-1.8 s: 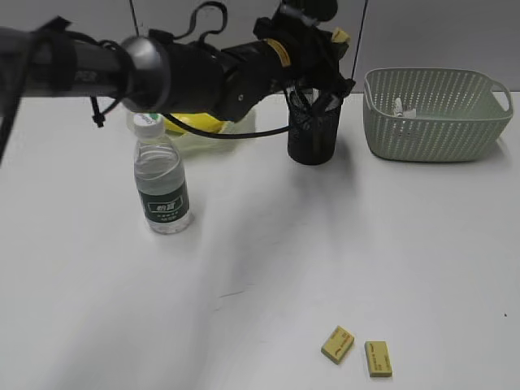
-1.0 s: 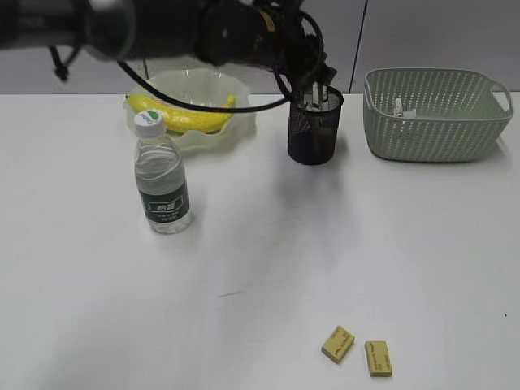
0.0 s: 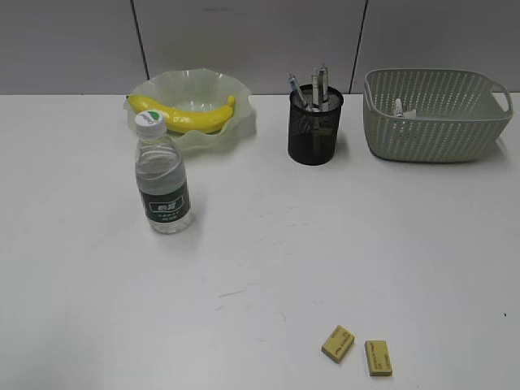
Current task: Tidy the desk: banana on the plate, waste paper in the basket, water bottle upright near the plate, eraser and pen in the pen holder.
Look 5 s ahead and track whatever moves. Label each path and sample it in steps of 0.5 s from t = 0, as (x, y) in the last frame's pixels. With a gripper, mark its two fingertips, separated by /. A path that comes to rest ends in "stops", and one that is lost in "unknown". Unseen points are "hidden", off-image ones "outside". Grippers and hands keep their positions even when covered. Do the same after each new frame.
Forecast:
yellow eraser: (378, 358) (378, 358) (378, 358) (378, 358) (378, 358) (378, 358) (378, 358) (379, 358) (374, 237) (363, 63) hidden
robot's right gripper: outside outside outside outside (395, 299)/(424, 290) (357, 325)/(387, 316) (360, 343)/(394, 335) (364, 353)/(387, 347) (363, 272)/(378, 266) (358, 38)/(373, 37) (321, 66)/(335, 65)

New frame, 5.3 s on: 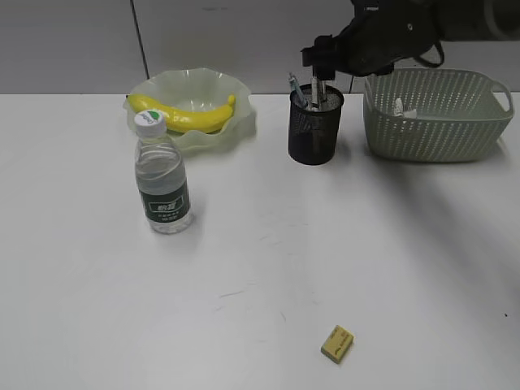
yellow eraser: (338, 344) (338, 344) (338, 344) (338, 344) hidden hidden hidden (323, 110) stops
robot's left gripper: outside outside (196, 126)/(218, 140) (314, 253)/(349, 284) (321, 326)/(352, 358) (339, 205)/(353, 214) (318, 49)/(331, 50) (294, 65)/(324, 73) outside outside outside
robot's right gripper: (316, 67)/(352, 65) (488, 116)/outside outside stops

